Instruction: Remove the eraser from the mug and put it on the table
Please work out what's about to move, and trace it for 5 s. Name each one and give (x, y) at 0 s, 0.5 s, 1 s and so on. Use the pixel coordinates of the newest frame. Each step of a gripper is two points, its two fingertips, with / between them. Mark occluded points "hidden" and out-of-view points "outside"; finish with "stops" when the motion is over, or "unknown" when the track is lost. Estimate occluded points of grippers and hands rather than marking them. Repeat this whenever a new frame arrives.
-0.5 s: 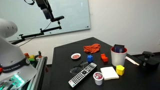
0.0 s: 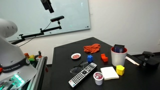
blue and white packaged eraser: (118, 54) (118, 54) (118, 54) (118, 54) (118, 54) (118, 54) (118, 54) (118, 54) (119, 54) (120, 52) (122, 46)
gripper: (48, 9)/(52, 13) (72, 21)/(74, 20) (95, 28)/(94, 25) (95, 34)/(96, 30) (109, 42)/(110, 36) (116, 44)/(116, 38) (120, 48)/(121, 41) (119, 49)/(120, 42) (120, 48)/(120, 44) (121, 47)/(121, 45) (125, 38)/(125, 36)

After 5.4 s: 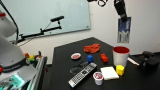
blue and white packaged eraser: (124, 30) (107, 33) (98, 39) (96, 44) (96, 47) (96, 49) stops
gripper: (126, 21)/(125, 19) (108, 25)/(108, 24) (97, 34)/(97, 32) (96, 39)/(96, 37) (96, 42)/(96, 40) (96, 43)/(96, 39) (96, 43)/(97, 37) (96, 39)/(96, 34) (84, 26)/(86, 24) (77, 28)/(77, 26) (75, 34)/(74, 31)

